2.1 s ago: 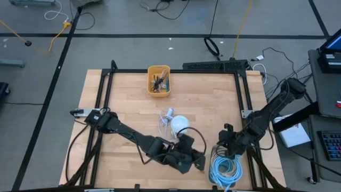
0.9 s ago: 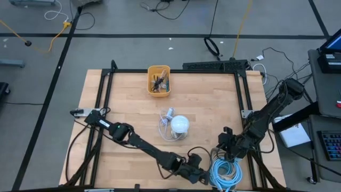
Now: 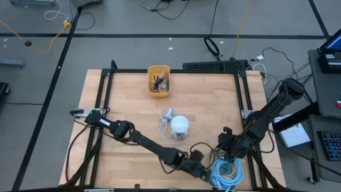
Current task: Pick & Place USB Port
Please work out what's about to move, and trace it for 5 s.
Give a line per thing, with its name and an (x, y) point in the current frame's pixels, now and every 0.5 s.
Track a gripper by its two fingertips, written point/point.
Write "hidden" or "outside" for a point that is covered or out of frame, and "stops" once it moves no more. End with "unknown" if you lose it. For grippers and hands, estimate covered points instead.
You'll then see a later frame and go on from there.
robot's left gripper: (207, 172)/(207, 172) (209, 177)/(209, 177) (213, 172)/(213, 172) (213, 172)/(213, 172) (213, 171)/(213, 171) (212, 176)/(212, 176) (212, 181)/(212, 181) (215, 171)/(215, 171) (205, 163)/(205, 163) (196, 159)/(196, 159) (194, 159)/(194, 159)
robot's right gripper: (217, 150)/(217, 150) (217, 150)/(217, 150) (217, 150)/(217, 150) (218, 152)/(218, 152) (217, 147)/(217, 147) (214, 143)/(214, 143) (211, 141)/(211, 141) (211, 141)/(211, 141) (207, 157)/(207, 157) (205, 173)/(205, 173) (212, 179)/(212, 179)

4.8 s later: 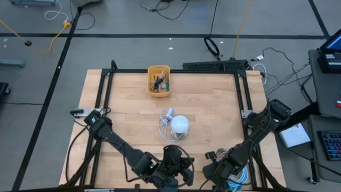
robot's left gripper: (194, 159)/(194, 159) (195, 159)/(195, 159) (195, 157)/(195, 157) (196, 160)/(196, 160) (195, 160)/(195, 160) (195, 160)/(195, 160) (179, 128)/(179, 128) (151, 108)/(151, 108) (144, 109)/(144, 109) stops
robot's right gripper: (209, 177)/(209, 177) (215, 181)/(215, 181) (218, 182)/(218, 182) (208, 170)/(208, 170) (210, 160)/(210, 160) (207, 160)/(207, 160) (206, 131)/(206, 131) (227, 114)/(227, 114) (225, 120)/(225, 120) (225, 121)/(225, 121) (216, 126)/(216, 126)

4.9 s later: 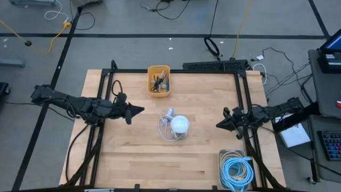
robot's left gripper: (145, 109)/(145, 109) (142, 112)/(142, 112) (140, 111)/(140, 111) (135, 110)/(135, 110) (135, 111)/(135, 111) (136, 110)/(136, 110) (136, 111)/(136, 111) (136, 111)/(136, 111) (136, 101)/(136, 101) (131, 98)/(131, 98) (131, 99)/(131, 99)

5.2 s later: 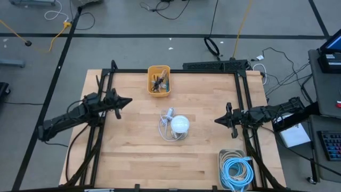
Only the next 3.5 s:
robot's right gripper: (214, 121)/(214, 121) (214, 120)/(214, 120) (214, 117)/(214, 117) (214, 115)/(214, 115) (217, 112)/(217, 112) stops

